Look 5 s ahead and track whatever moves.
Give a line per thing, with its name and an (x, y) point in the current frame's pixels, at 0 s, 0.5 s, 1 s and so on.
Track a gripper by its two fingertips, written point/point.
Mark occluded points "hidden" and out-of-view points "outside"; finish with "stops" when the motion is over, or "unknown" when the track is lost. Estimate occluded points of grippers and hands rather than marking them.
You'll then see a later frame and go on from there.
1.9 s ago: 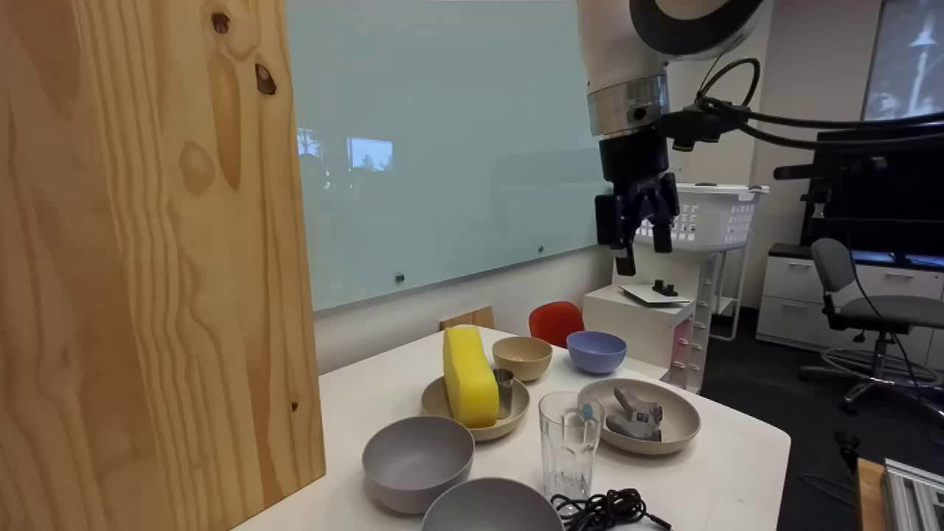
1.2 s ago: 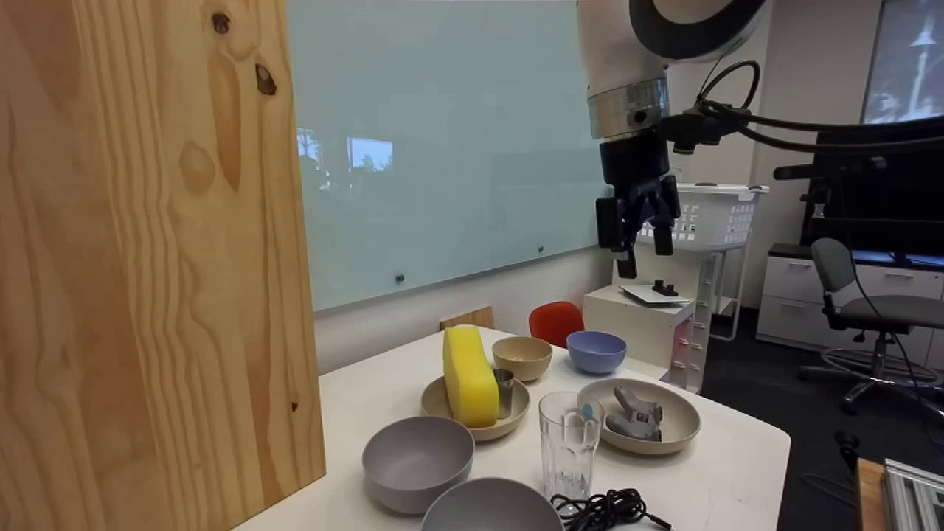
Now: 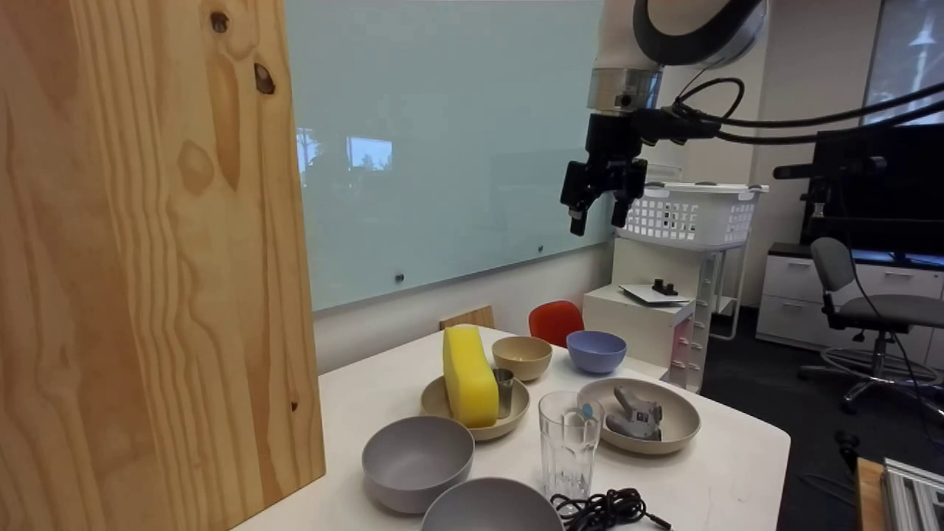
gripper: (615, 224)/(578, 232) (591, 243)/(558, 242) (544, 279)/(510, 276) (517, 313)/(483, 317) (495, 334)/(458, 340) (491, 370)/(449, 376) (499, 399)/(455, 404) (514, 421)/(468, 425) (507, 437)/(484, 439) (495, 443)/(493, 443) (516, 433)/(488, 435)

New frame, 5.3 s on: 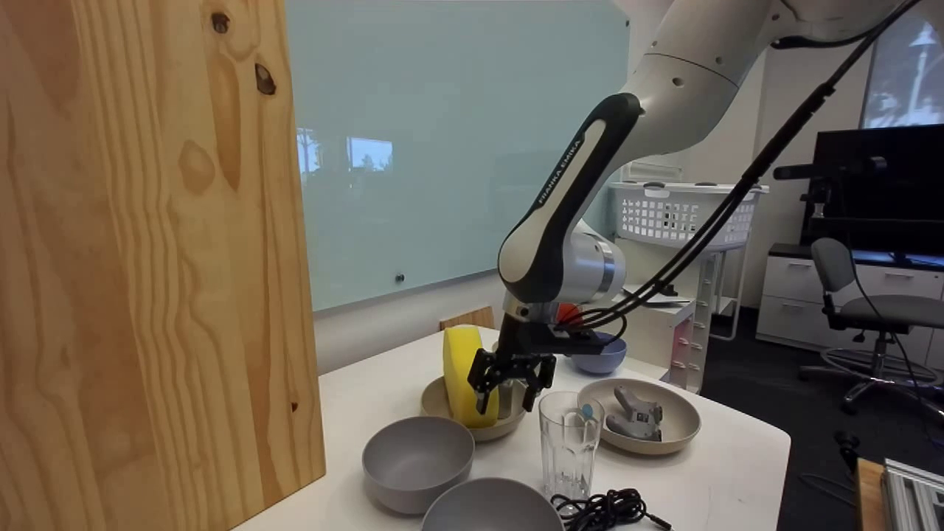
gray bowl: (417, 465) (417, 465) (417, 465) (417, 465) (417, 465) (416, 466) (413, 466) (405, 440) (400, 417) (416, 411) (464, 413)
gray bowl: (491, 521) (491, 521) (491, 521) (491, 521) (491, 521) (506, 524) (533, 530) stops
gripper: (524, 409)/(483, 412) (510, 398)/(468, 401) (497, 404)/(453, 407) (497, 421)/(452, 427) (491, 445)/(461, 450) (473, 452)/(469, 453) (465, 448)/(462, 448) (457, 423)/(455, 423) (454, 393)/(452, 393) (467, 375)/(465, 376) (497, 375)/(496, 376)

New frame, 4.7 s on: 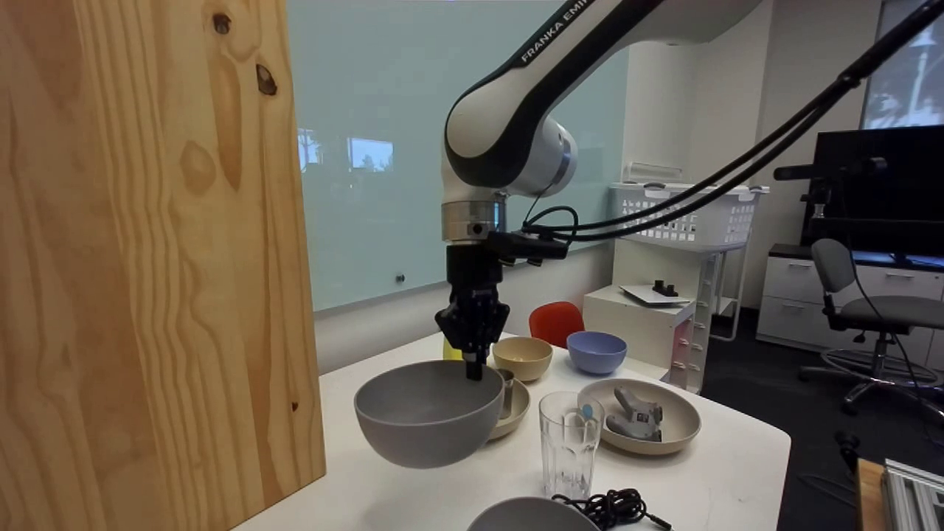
gray bowl: (429, 413) (494, 413) (510, 419) (539, 420) (563, 443) (586, 468) (605, 490) (596, 494) (586, 498) (577, 502) (566, 502)
gripper: (476, 376)/(474, 376) (514, 371)/(513, 372) (509, 371)/(509, 372) (525, 371)/(526, 372) (542, 401)/(543, 402) (572, 437)/(573, 439) (566, 436)/(567, 437) (555, 432)/(556, 433) (553, 460)/(554, 462) (540, 464)/(542, 465) (524, 453)/(526, 455)

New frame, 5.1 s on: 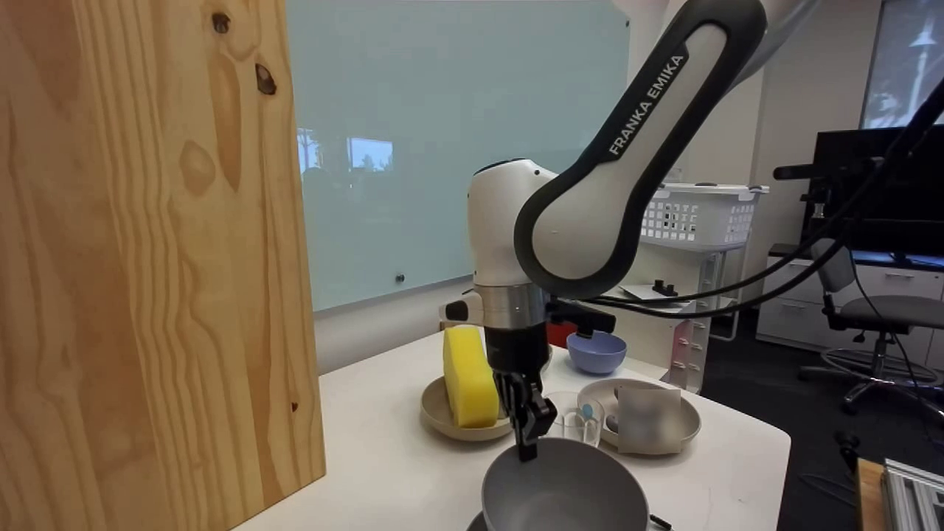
gray bowl: (565, 501) (562, 498) (566, 496) (535, 514) stops
gripper: (524, 453)/(525, 454) (523, 448)/(524, 449) (529, 445)/(531, 446) (528, 441)/(539, 455) (506, 411)/(531, 442) (493, 353)/(504, 380) (535, 284)/(527, 302) (567, 273)/(546, 289) (573, 278)/(547, 294) (572, 276)/(545, 292) (560, 251)/(530, 262)

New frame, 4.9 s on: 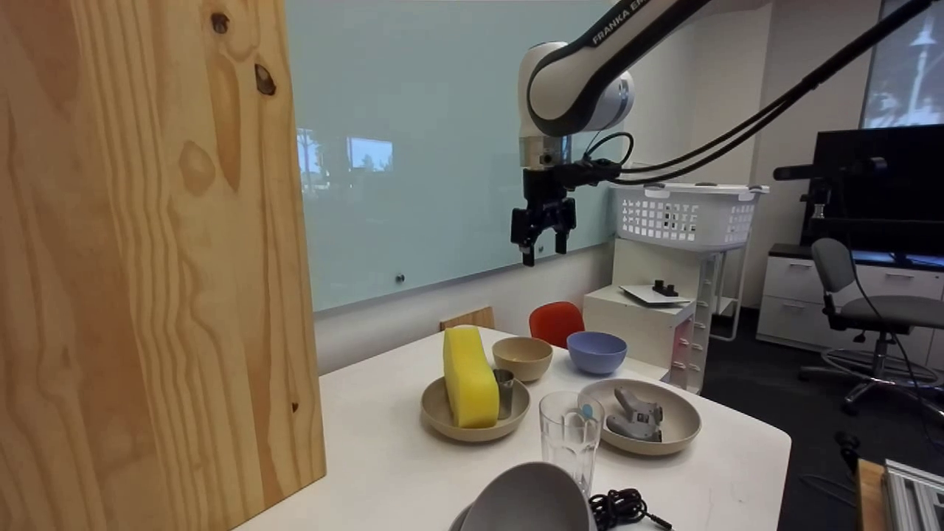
gripper: (559, 252)/(530, 264) (569, 248)/(537, 258) (596, 248)/(563, 254) (595, 262)/(561, 265) (584, 278)/(551, 280) (592, 294)/(559, 294) (603, 293)/(570, 293) (602, 307)/(569, 307) (610, 323)/(577, 323) (609, 328)/(577, 328) (585, 335)/(556, 336)

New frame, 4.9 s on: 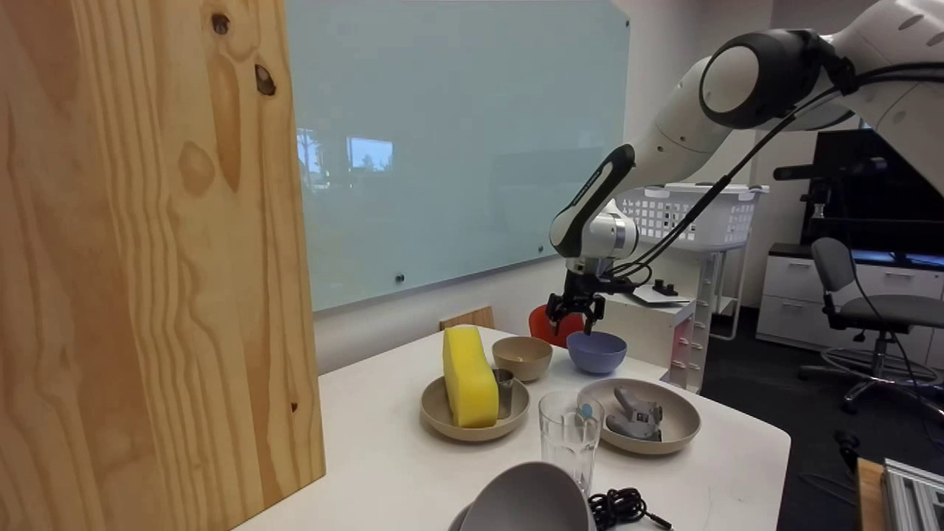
blue bowl: (596, 351) (596, 351) (595, 350) (590, 344) (585, 338) (575, 327) (557, 314) (544, 314) (534, 319) (531, 331) (524, 338)
gripper: (587, 334)/(557, 335) (584, 341)/(555, 343) (579, 349)/(565, 350) (572, 345)/(570, 345) (569, 337)/(568, 337) (555, 319)/(553, 319) (536, 306)/(535, 306) (522, 307)/(520, 307) (512, 314)/(510, 314) (513, 327)/(511, 328) (502, 334)/(500, 335)

